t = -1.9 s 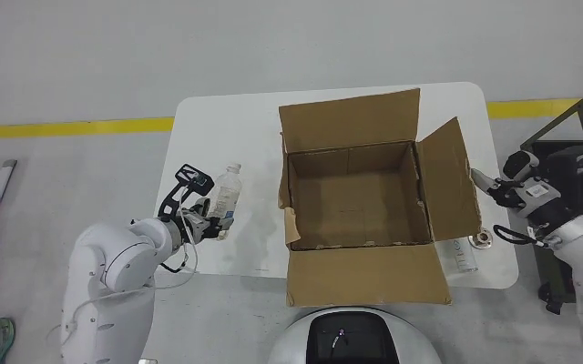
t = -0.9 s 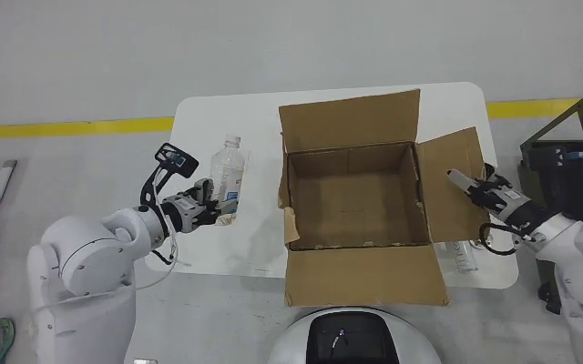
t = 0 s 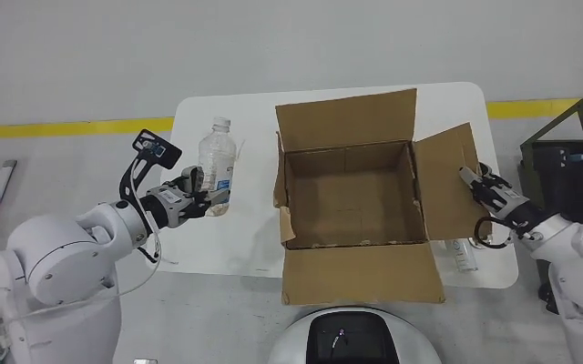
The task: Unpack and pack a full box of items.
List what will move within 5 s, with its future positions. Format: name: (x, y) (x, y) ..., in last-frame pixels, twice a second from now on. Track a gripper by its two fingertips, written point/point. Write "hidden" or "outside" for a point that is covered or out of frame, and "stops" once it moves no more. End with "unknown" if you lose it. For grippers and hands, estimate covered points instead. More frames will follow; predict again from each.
cardboard box: (361, 198) (376, 182) (362, 185) (341, 191) (336, 189) (330, 191) (322, 194) (322, 193) (322, 193) (322, 193) (337, 192)
clear plastic water bottle: (217, 167) (182, 166) (198, 163) (276, 174) (310, 187) (305, 189) (301, 196) (302, 198) (304, 201) (305, 203) (302, 206)
robot's left gripper: (204, 177)/(229, 192) (173, 176)/(199, 187) (180, 174)/(205, 186) (261, 177)/(284, 199) (292, 191)/(314, 216) (290, 196)/(312, 214) (286, 206)/(307, 215) (283, 214)/(304, 218) (291, 215)/(312, 211) (291, 212)/(314, 210) (281, 213)/(324, 208)
robot's right gripper: (461, 169)/(461, 169) (477, 161)/(477, 161) (463, 161)/(463, 161) (428, 166)/(428, 166) (433, 159)/(434, 159) (425, 160)/(425, 160) (418, 163)/(418, 163) (418, 162)/(418, 162) (420, 166)/(421, 166) (425, 170)/(425, 170) (432, 167)/(432, 167)

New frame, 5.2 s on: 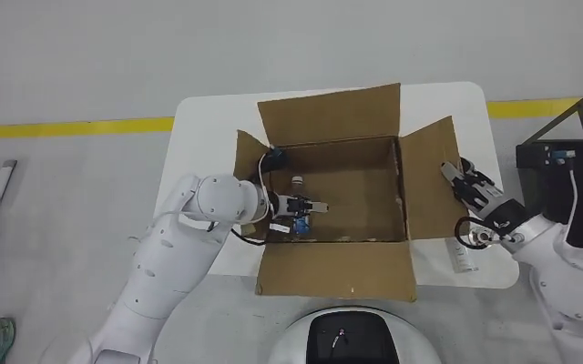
clear plastic water bottle: (300, 208) (326, 208) (350, 208) (345, 208) stops
small white spray bottle: (462, 248) (462, 248) (462, 248) (462, 248) (461, 248) (460, 246) (457, 244) (463, 234) (538, 157) (458, 174) (404, 184)
robot's left gripper: (284, 210)/(329, 209) (278, 202)/(325, 211) (268, 193)/(316, 208) (269, 194)/(316, 210) (269, 194)/(316, 210) (269, 194)/(316, 210) (269, 194)/(316, 210) (269, 194)/(316, 210) (269, 194)/(316, 210) (269, 194)/(316, 210) (265, 187)/(312, 203)
robot's right gripper: (442, 165)/(442, 165) (459, 166)/(473, 169) (494, 205)/(551, 202) (492, 218)/(495, 217) (470, 237)/(483, 235) (452, 243)/(484, 238) (445, 251)/(475, 245) (455, 246)/(468, 244) (522, 158)/(535, 161) (425, 173)/(438, 169) (397, 190)/(410, 185)

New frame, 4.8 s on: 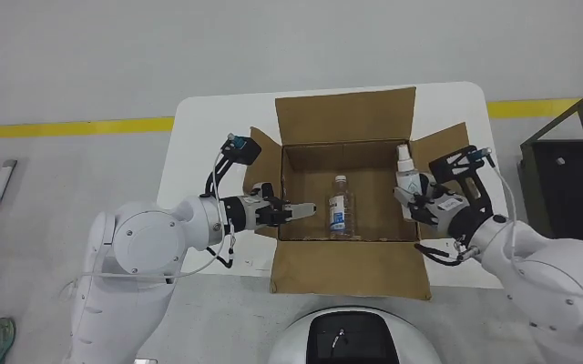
clear plastic water bottle: (342, 208) (342, 208) (341, 208) (321, 207) (307, 208) (313, 207) stops
small white spray bottle: (409, 184) (395, 184) (358, 187) (353, 203) (333, 202) (341, 206) (343, 207) (338, 207) stops
robot's left gripper: (269, 194)/(316, 210) (230, 168)/(274, 173) stops
robot's right gripper: (397, 190)/(410, 185) (385, 189)/(397, 185) (350, 190)/(362, 188) (348, 207)/(359, 205) (326, 206)/(341, 203) (339, 187)/(370, 179) (480, 164)/(514, 158) (528, 255)/(529, 255) (512, 261)/(513, 261) (484, 243)/(522, 227) (478, 244)/(504, 232)

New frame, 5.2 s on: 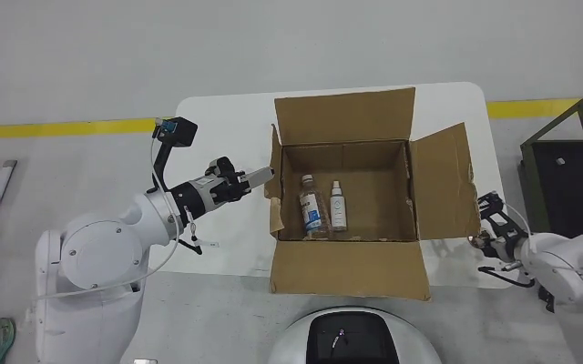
round metal flange: (480, 238) (480, 238) (480, 238) (482, 234) (479, 217) (463, 192) (448, 166) (425, 161) (374, 178) (361, 186) (358, 192)
robot's right gripper: (475, 244)/(501, 233) (472, 243)/(495, 233) (472, 243)/(493, 235) (476, 241)/(487, 236) (504, 193)/(513, 191) (518, 152)/(527, 148) (444, 163)/(452, 159) (434, 161)/(442, 157) (367, 172)/(373, 168) (356, 189)/(361, 185) (352, 192)/(367, 183)

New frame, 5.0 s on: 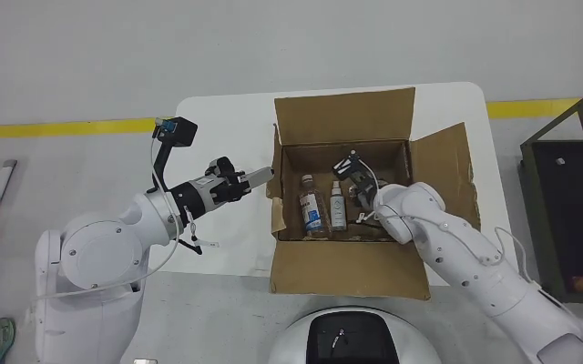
cardboard box: (355, 193) (355, 193) (355, 193) (355, 193) (350, 193) (347, 194) (347, 194) (347, 194) (348, 198) (346, 210) (343, 222)
robot's left gripper: (230, 168)/(274, 173) (230, 168)/(274, 173) (230, 168)/(274, 173) (230, 168)/(274, 173) (230, 168)/(274, 173) (230, 168)/(274, 173) (234, 162)/(262, 162) (276, 167)/(276, 167) (310, 191)/(311, 191) (308, 193)/(317, 196) (265, 178)/(307, 187)
robot's right gripper: (352, 192)/(367, 183) (354, 154)/(367, 147) outside (493, 151)/(493, 151) (401, 171)/(401, 171) (383, 181)/(383, 181) (447, 146)/(447, 146) (458, 110)/(458, 111) (404, 102)/(404, 102) (395, 117)/(395, 117) (388, 145)/(388, 145)

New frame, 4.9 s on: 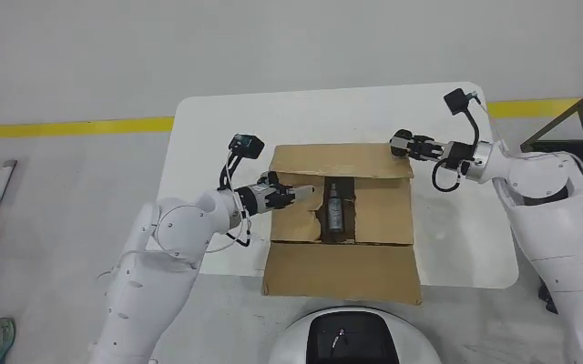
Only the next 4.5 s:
cardboard box: (343, 222) (343, 222) (341, 223) (338, 223) (336, 224) (337, 224) (337, 224) (346, 205) (346, 197) (345, 196)
robot's left gripper: (274, 181)/(314, 191) (241, 179)/(280, 190) (241, 179)/(280, 190) (220, 186)/(265, 230) (219, 187)/(264, 232) (207, 212)/(241, 265) (236, 228)/(264, 285) (264, 215)/(290, 279) (249, 178)/(291, 231) (244, 172)/(287, 216)
robot's right gripper: (389, 142)/(389, 142) (377, 160)/(378, 160) (372, 166)/(372, 166) (373, 168)/(374, 168) (370, 169)/(370, 169) (374, 169)/(374, 169) (374, 167)/(374, 167) (386, 156)/(386, 156) (396, 139)/(396, 139) (360, 170)/(360, 170)

